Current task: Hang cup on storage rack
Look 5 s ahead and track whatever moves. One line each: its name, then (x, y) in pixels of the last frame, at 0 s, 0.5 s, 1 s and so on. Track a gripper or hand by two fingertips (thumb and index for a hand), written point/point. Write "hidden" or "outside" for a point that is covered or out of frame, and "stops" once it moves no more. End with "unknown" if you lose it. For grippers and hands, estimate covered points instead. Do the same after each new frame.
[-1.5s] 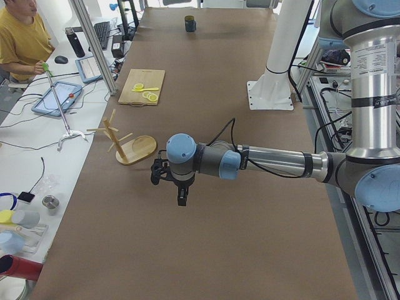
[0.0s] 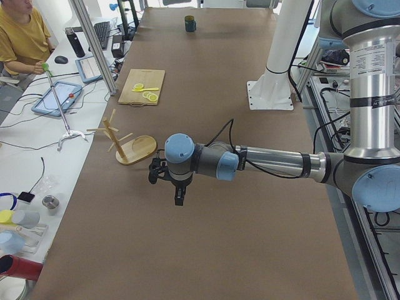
dark teal cup with yellow inside: (190, 24) (190, 24) (190, 24) (190, 24) (190, 24) (190, 24) (188, 24) (186, 32) (187, 49) (195, 65) (202, 80)
human hand (as seen in image) on the left: (44, 62)/(47, 66) (44, 62)/(47, 66) (44, 62)/(47, 66) (39, 51)/(42, 54) (21, 12)/(25, 13) (13, 1)/(17, 1) (14, 4)/(18, 1) (15, 5)/(18, 2) (16, 6)/(19, 2) outside outside
robot's left gripper: (181, 201)/(184, 180) (176, 202)/(180, 181) (174, 197)/(179, 176) (172, 194)/(177, 173) (171, 194)/(177, 173) (172, 194)/(178, 173) (174, 195)/(179, 175) (180, 200)/(184, 179) (186, 204)/(189, 183) stops
robot's right gripper: outside outside (190, 3)/outside (192, 11)/(190, 6) (192, 16)/(190, 11) (192, 17)/(191, 13) (190, 16)/(190, 16) (183, 22)/(183, 22) (187, 45)/(187, 45) (197, 67)/(197, 66) (203, 75)/(203, 75)

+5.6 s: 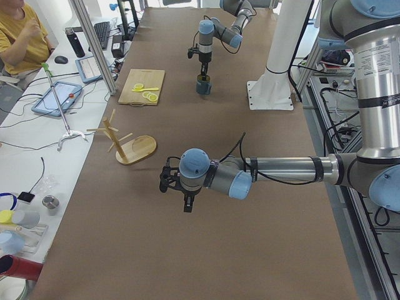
human hand (as seen in image) on the left: (33, 20)/(36, 21) (33, 14)/(34, 13) (33, 8)/(33, 6) (34, 3)/(32, 1) (33, 4)/(31, 1) (33, 4)/(30, 1) (32, 5)/(29, 1) (32, 6)/(29, 2) (36, 25)/(36, 24) (41, 46)/(44, 50) (42, 52)/(47, 57)
robot's left gripper: (188, 206)/(191, 184) (188, 206)/(191, 184) (182, 195)/(187, 174) (177, 165)/(188, 148) (174, 141)/(188, 127) (172, 120)/(187, 107) (178, 106)/(191, 95) (189, 102)/(200, 90) (196, 99)/(207, 88) (203, 95)/(213, 87) (203, 96)/(214, 89)
robot's right gripper: (205, 78)/(205, 78) (206, 81)/(206, 79) (197, 70)/(200, 64) (188, 51)/(190, 46) (186, 39)/(186, 33) (185, 32)/(184, 26) (183, 26)/(182, 19) (183, 24)/(181, 17) stops

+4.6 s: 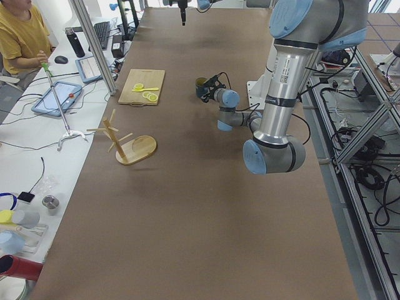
dark teal cup with yellow inside: (202, 88) (202, 88) (202, 88) (202, 88) (202, 88) (202, 88) (202, 86) (201, 84) (192, 85) (178, 86) (161, 87)
human hand (as seen in image) on the left: (42, 52)/(47, 57) (43, 52)/(48, 57) (43, 52)/(48, 56) (43, 52)/(48, 56) (44, 52)/(49, 56) (43, 51)/(48, 54) (35, 32)/(39, 33) (26, 13)/(29, 11) (25, 5)/(28, 3) (28, 5)/(33, 4) (34, 13)/(39, 13)
robot's left gripper: (203, 95)/(214, 87) (203, 96)/(214, 89) (202, 94)/(212, 89) (200, 94)/(210, 89) (201, 95)/(209, 91) (201, 96)/(208, 92) (201, 95)/(208, 91) (203, 92)/(206, 90) (195, 90)/(198, 88) (183, 92)/(185, 90) (168, 95)/(169, 92)

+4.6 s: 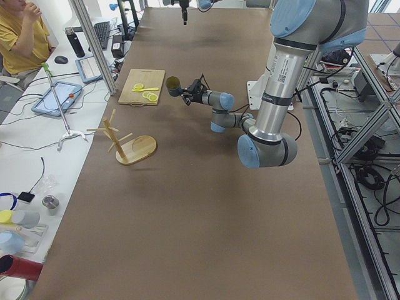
dark teal cup with yellow inside: (174, 86) (156, 88) (138, 89) (121, 91) (117, 95) (113, 99) (114, 100) (117, 102) (118, 104) (117, 110) (116, 113)
human hand (as seen in image) on the left: (29, 5)/(34, 4) (36, 16)/(41, 17) (43, 27)/(47, 29) (49, 39)/(54, 42) (51, 40)/(55, 42) (52, 40)/(56, 43) stops
robot's left gripper: (179, 94)/(181, 91) (162, 96)/(162, 92) (143, 96)/(142, 93) (132, 92)/(130, 89) (120, 93)/(117, 91) (122, 97)/(118, 96) (128, 98)/(125, 97) (131, 101)/(127, 99) (129, 106)/(126, 105) (127, 110)/(124, 109) (127, 113)/(124, 112)

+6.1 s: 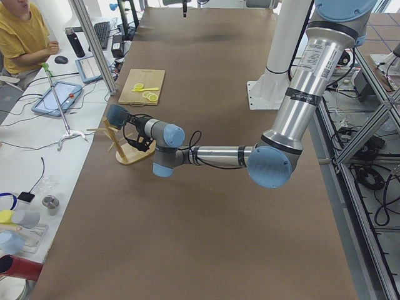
human hand (as seen in image) on the right: outside outside outside outside outside outside outside (72, 19)/(76, 15) (61, 19)/(66, 15) (50, 22)/(56, 16) (49, 23)/(55, 17)
robot's left gripper: (135, 124)/(120, 115) (133, 147)/(121, 133) (134, 180)/(131, 158) (137, 213)/(141, 189) (149, 236)/(154, 213) (160, 229)/(163, 206) (172, 208)/(174, 186) (177, 205)/(181, 184) (183, 210)/(188, 189) (188, 217)/(193, 196) (189, 216)/(194, 195)

